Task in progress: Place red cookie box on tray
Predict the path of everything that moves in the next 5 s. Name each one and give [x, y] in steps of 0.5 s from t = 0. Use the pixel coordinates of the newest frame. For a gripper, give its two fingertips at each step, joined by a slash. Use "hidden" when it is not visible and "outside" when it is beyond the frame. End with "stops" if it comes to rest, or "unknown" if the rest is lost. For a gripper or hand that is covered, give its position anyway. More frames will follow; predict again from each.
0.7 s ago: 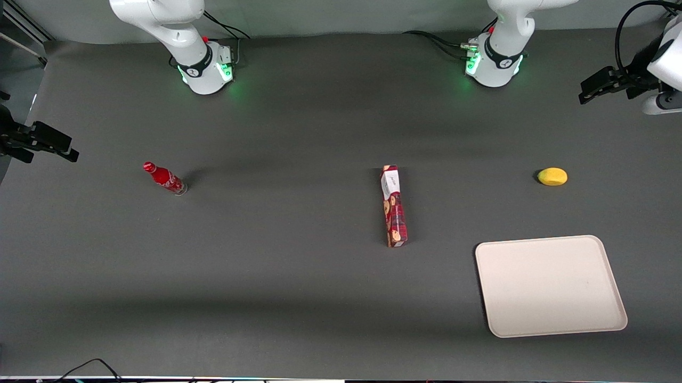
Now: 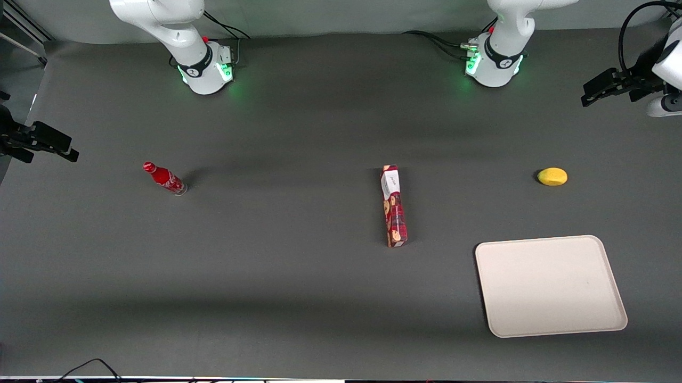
red cookie box: [394, 206] [394, 206] [394, 206] [394, 206] [394, 206] [394, 207] [392, 215] [443, 205] [533, 188] [624, 203] [641, 248]
right gripper: [583, 103]/[585, 86] [511, 153]/[512, 140] [440, 203]/[439, 195] [419, 213]/[424, 206] [401, 220]/[412, 215] [385, 227]/[401, 224] [391, 231]/[403, 224] [448, 229]/[458, 219] [542, 215]/[549, 204] [637, 227]/[642, 218] [647, 268]/[653, 260]

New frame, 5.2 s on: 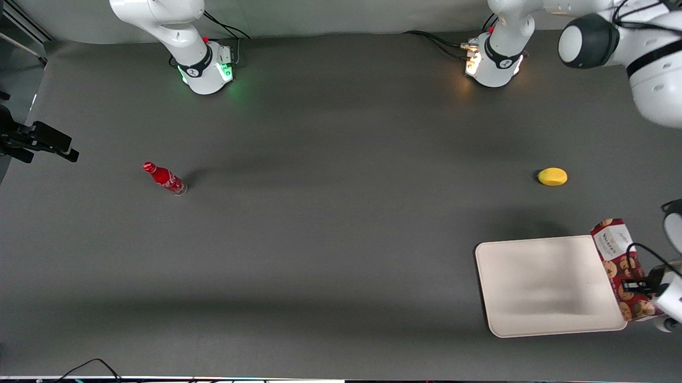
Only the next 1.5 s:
red cookie box: [624, 270] [620, 275] [616, 279] [612, 284]
right gripper: [623, 286]/[629, 280] [632, 276]/[635, 270] [640, 266]/[642, 260] [648, 256]/[648, 250]

